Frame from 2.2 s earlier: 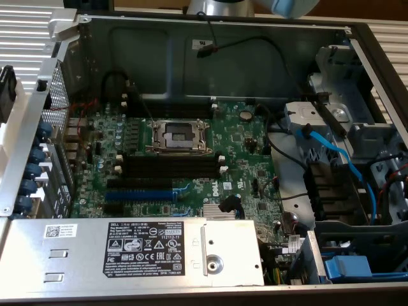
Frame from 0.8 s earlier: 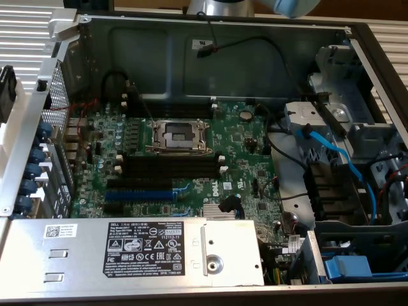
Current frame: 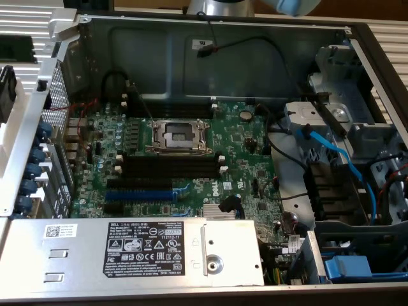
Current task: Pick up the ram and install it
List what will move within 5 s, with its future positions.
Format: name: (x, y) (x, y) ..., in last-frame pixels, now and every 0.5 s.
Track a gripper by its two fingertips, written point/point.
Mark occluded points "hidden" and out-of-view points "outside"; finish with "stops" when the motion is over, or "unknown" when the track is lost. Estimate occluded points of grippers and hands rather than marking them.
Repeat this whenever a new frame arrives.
green RAM stick: (0, 48) (0, 48) (12, 49) (33, 49) (57, 50) (79, 49) (101, 48) (122, 47) (138, 44) (145, 44) (149, 43)
gripper: outside outside (4, 42)/(3, 44) (30, 43)/(30, 44) (56, 44)/(55, 45) (78, 43)/(78, 44) (100, 42)/(100, 43) (120, 41)/(120, 42) (137, 39)/(137, 40) (144, 39)/(144, 40) (147, 38)/(147, 39)

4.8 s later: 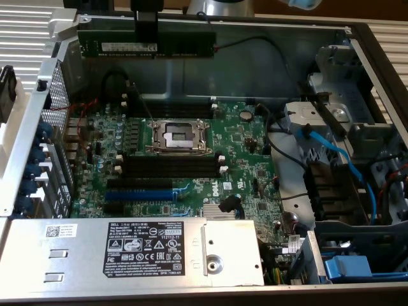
green RAM stick: (148, 44) (150, 43) (153, 42) (156, 43) (160, 41) (164, 40) (165, 39) stops
gripper: (146, 39)/(146, 40) (148, 38)/(148, 39) (151, 37)/(151, 38) (154, 39)/(154, 40) (158, 39)/(158, 40) (161, 37)/(162, 38) (164, 36)/(165, 37) stops

